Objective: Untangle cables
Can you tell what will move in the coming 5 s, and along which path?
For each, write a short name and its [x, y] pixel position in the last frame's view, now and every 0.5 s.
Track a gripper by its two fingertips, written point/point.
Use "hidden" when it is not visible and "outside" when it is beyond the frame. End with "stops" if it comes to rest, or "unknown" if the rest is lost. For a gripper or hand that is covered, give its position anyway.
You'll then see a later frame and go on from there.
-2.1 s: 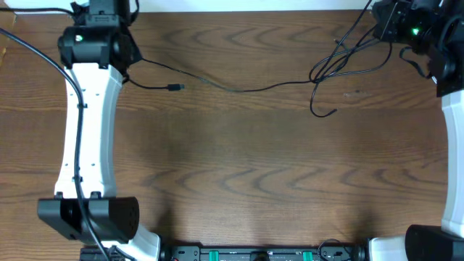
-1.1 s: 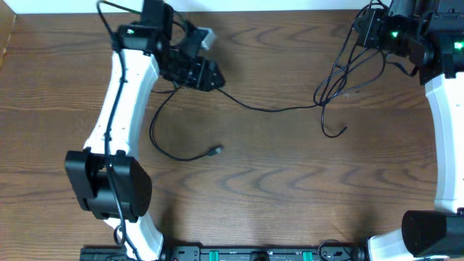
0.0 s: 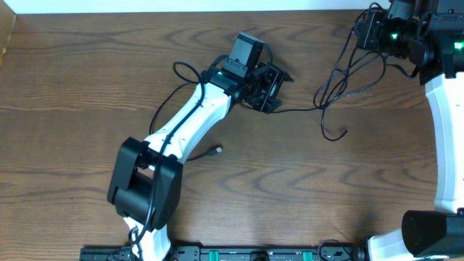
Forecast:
short black cable: [226, 112] [226, 112] [228, 110] [214, 106] [196, 107] [184, 109] [183, 115] [177, 132] [165, 149] [155, 164] [152, 165]
long black cable: [349, 73] [350, 74] [351, 78] [340, 79] [333, 76] [318, 79] [287, 86] [280, 82] stops
robot's left gripper: [282, 101]/[292, 81] [306, 118]/[314, 101] [309, 110]/[310, 109] [262, 95]/[263, 95] [208, 62]/[210, 62] [197, 68]/[199, 68] [195, 71]/[197, 71] [185, 118]/[187, 118] [169, 148]/[189, 143] [151, 113]/[178, 101] [82, 135]/[102, 111]
robot's right gripper: [357, 27]/[357, 27] [358, 28]/[358, 28] [359, 29]/[359, 29] [363, 34]/[363, 34] [356, 41]/[356, 41] [326, 18]/[326, 18] [261, 49]/[289, 46] [274, 52]/[298, 52] [275, 58]/[298, 57] [264, 62]/[287, 59] [229, 82]/[250, 67]

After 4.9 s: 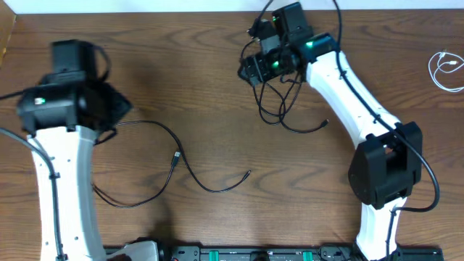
short black cable: [152, 165] [151, 166] [151, 166] [151, 166] [151, 166] [151, 158] [155, 147] [156, 144] [169, 156] stops
robot's left gripper: [92, 130]/[115, 108] [70, 139]/[88, 113] [67, 134]/[85, 108] [65, 133]/[82, 107] [65, 133]/[82, 107] [65, 134]/[83, 107] [64, 132]/[82, 106] [64, 132]/[82, 106] [64, 132]/[82, 105] [88, 139]/[104, 125] [89, 141]/[90, 140]
robot's right gripper: [237, 75]/[259, 64] [189, 116]/[205, 103] [171, 160]/[181, 138] [183, 180]/[175, 153] [178, 181]/[169, 156] [175, 176]/[172, 166] [176, 155]/[176, 155] [161, 154]/[161, 154] [231, 108]/[231, 108] [203, 115]/[210, 107] [204, 113]/[206, 112]

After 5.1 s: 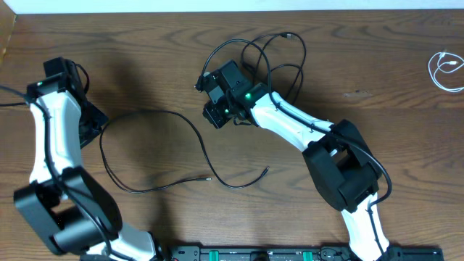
short black cable: [171, 158] [171, 158] [172, 157] [182, 152] [201, 149] [220, 147] [232, 145] [233, 143] [238, 140] [245, 136] [251, 134]
robot's left gripper: [88, 142]/[89, 141] [89, 158]/[90, 157] [100, 172]/[101, 171] [117, 163]/[117, 162] [156, 145]/[157, 144] [191, 138]/[192, 137] [197, 135]/[198, 135] [205, 133]/[206, 132] [220, 131]/[220, 131] [239, 119]/[240, 118] [236, 117]/[237, 117]
robot's right gripper: [205, 114]/[207, 113] [206, 114]/[208, 113] [206, 115]/[209, 113] [208, 111]/[211, 108] [208, 111]/[211, 109] [235, 103]/[246, 99] [252, 120]/[263, 119] [232, 140]/[243, 138] [243, 131]/[260, 129] [249, 140]/[266, 133] [245, 133]/[262, 127]

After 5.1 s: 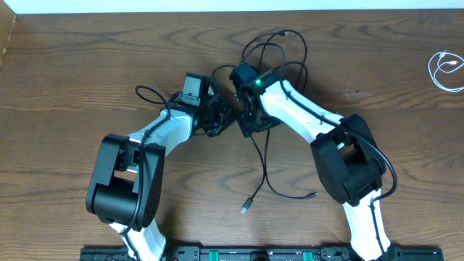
short black cable: [252, 133] [258, 141] [257, 141] [251, 140] [242, 143] [241, 143] [240, 143] [239, 134] [237, 122] [238, 117] [240, 112]
robot's left gripper: [237, 117]/[237, 117] [237, 118]/[238, 117] [232, 122]/[233, 121] [207, 122]/[208, 122] [215, 130]/[215, 129] [203, 132]/[204, 131] [198, 144]/[198, 143] [214, 133]/[215, 133] [227, 128]/[228, 127] stops
robot's right gripper: [247, 132]/[264, 126] [254, 137]/[273, 130] [252, 137]/[274, 130] [249, 138]/[270, 131] [236, 144]/[253, 135] [236, 144]/[253, 135] [236, 144]/[252, 135] [233, 147]/[248, 137] [238, 142]/[249, 135] [240, 133]/[253, 128] [246, 129]/[246, 129]

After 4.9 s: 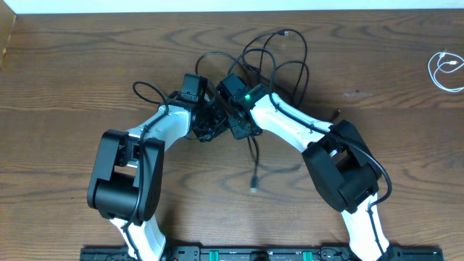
short black cable: [239, 112] [243, 108] [254, 96] [265, 83] [296, 75] [328, 66] [396, 67] [415, 79] [417, 83] [411, 87] [408, 88]
robot's left gripper: [228, 128]/[229, 128] [206, 111]/[206, 110] [162, 96]/[165, 94] [161, 97]/[164, 95] [152, 107]/[155, 105] [151, 108]/[154, 105] stops
robot's right gripper: [245, 129]/[246, 129] [246, 128]/[246, 128] [243, 101]/[243, 101] [292, 68]/[292, 68] [313, 64]/[313, 64] [410, 37]/[410, 37] outside outside outside outside [429, 62]/outside

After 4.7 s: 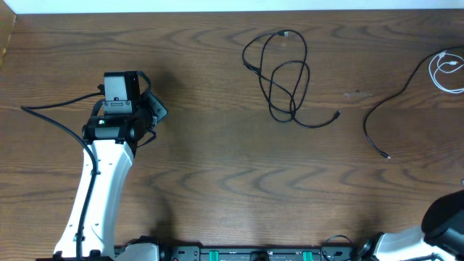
short black cable: [408, 88] [408, 88] [408, 88] [408, 88] [408, 88] [411, 88] [419, 87] [445, 139] [457, 143] [455, 120] [455, 120]
robot's left gripper: [151, 111]/[155, 108] [151, 112]/[155, 109] [152, 114]/[155, 111] [152, 114]/[155, 111] [152, 114]/[155, 111] [152, 114]/[155, 111] [152, 115]/[155, 113] [152, 116]/[155, 113] [152, 116]/[155, 113] [181, 98]/[190, 95] [233, 65]/[246, 64]
robot's right gripper: outside [420, 67]/[456, 85] [398, 97]/[424, 113] [380, 102]/[398, 114] [372, 107]/[388, 118] [373, 111]/[386, 121] [380, 115]/[380, 115] outside outside [377, 46]/[408, 59] [368, 64]/[398, 77]

